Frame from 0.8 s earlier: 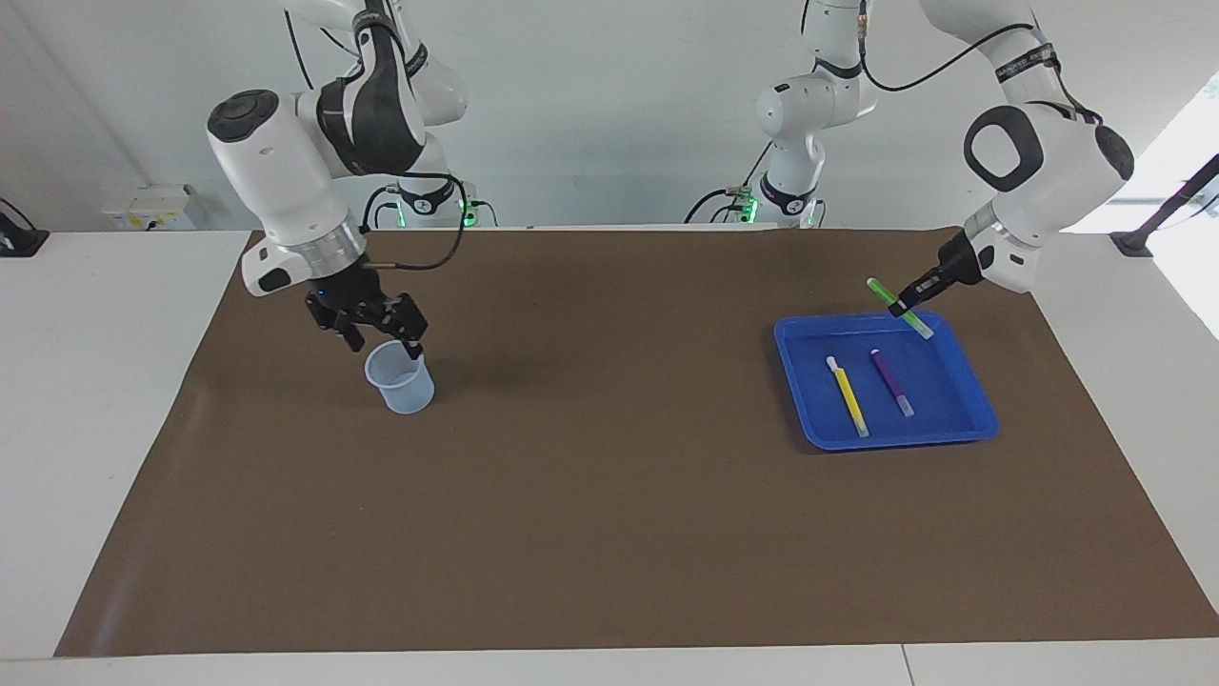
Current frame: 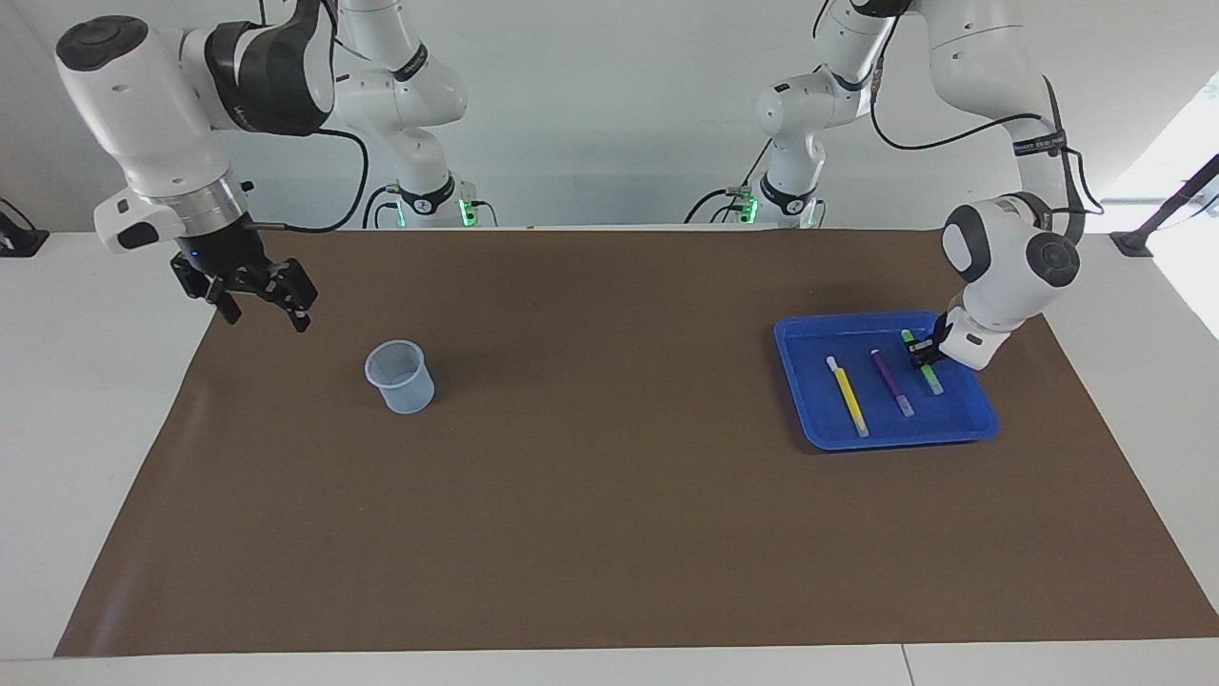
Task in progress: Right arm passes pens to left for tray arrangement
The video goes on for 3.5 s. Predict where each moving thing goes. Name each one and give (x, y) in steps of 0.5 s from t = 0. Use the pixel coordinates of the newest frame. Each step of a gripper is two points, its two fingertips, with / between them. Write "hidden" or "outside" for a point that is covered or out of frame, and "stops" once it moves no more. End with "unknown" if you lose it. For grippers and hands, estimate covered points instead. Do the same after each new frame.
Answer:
robot's left gripper: (920, 365)/(928, 363) (918, 369)/(927, 368) (906, 371)/(948, 363) (904, 373)/(949, 364) (895, 374)/(943, 367) (896, 328)/(950, 322) (920, 241)/(978, 236) (907, 242)/(966, 236)
robot's right gripper: (238, 319)/(302, 327) (233, 307)/(297, 314) (235, 305)/(299, 311) (235, 297)/(300, 303) (245, 267)/(314, 272) (262, 268)/(330, 273) (268, 268)/(336, 273) (271, 266)/(339, 271)

